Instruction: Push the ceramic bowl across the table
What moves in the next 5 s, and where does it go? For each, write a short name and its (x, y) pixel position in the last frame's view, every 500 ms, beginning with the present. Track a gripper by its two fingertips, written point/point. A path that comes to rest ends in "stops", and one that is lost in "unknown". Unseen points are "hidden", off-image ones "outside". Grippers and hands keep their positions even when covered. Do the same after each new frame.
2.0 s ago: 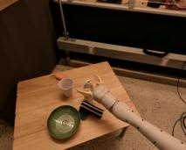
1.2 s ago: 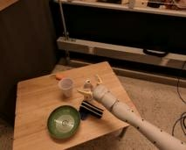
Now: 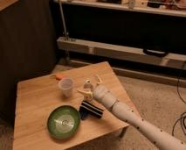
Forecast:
robot's right gripper: (79, 86)/(94, 73) (79, 83)/(94, 67) (79, 75)/(93, 54) (79, 72)/(93, 49) (76, 95)/(85, 69) (75, 118)/(82, 93) (70, 127)/(78, 105) (77, 129)/(86, 107) (78, 131)/(85, 108) (69, 132)/(73, 109) (77, 135)/(80, 112)

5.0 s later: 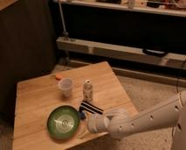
green ceramic bowl: (64, 122) (64, 122) (65, 122) (66, 122) (67, 122) (67, 122) (66, 122) (65, 122) (63, 120) (60, 118) (59, 117)
robot's right gripper: (77, 135)/(80, 112) (73, 135)/(76, 112) (73, 137)/(76, 114) (75, 136)/(79, 113) (77, 133)/(82, 111) (76, 134)/(82, 112) (75, 134)/(80, 112) (73, 134)/(77, 112) (67, 133)/(71, 110) (61, 130)/(66, 108) (62, 128)/(68, 105)

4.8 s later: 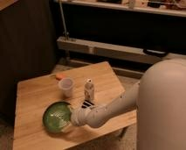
green ceramic bowl: (59, 117) (59, 117) (58, 118) (58, 118) (57, 117) (53, 114) (48, 112) (43, 111) (39, 110) (36, 110) (35, 110)
robot's right gripper: (61, 129)/(66, 107) (65, 129)/(71, 106) (66, 135)/(72, 113) (66, 134)/(73, 113) (63, 130)/(72, 110) (59, 127)/(68, 108) (53, 124)/(61, 104) (46, 122)/(54, 102) (43, 122)/(51, 102) (36, 121)/(44, 101) (30, 118)/(38, 98)

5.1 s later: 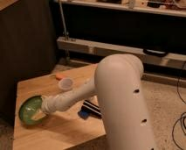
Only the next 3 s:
robot's right gripper: (30, 118)/(38, 98) (38, 118)/(45, 97) (48, 123)/(56, 102) (41, 122)/(50, 102) (40, 123)/(48, 103) (39, 122)/(47, 102) (34, 121)/(42, 102)

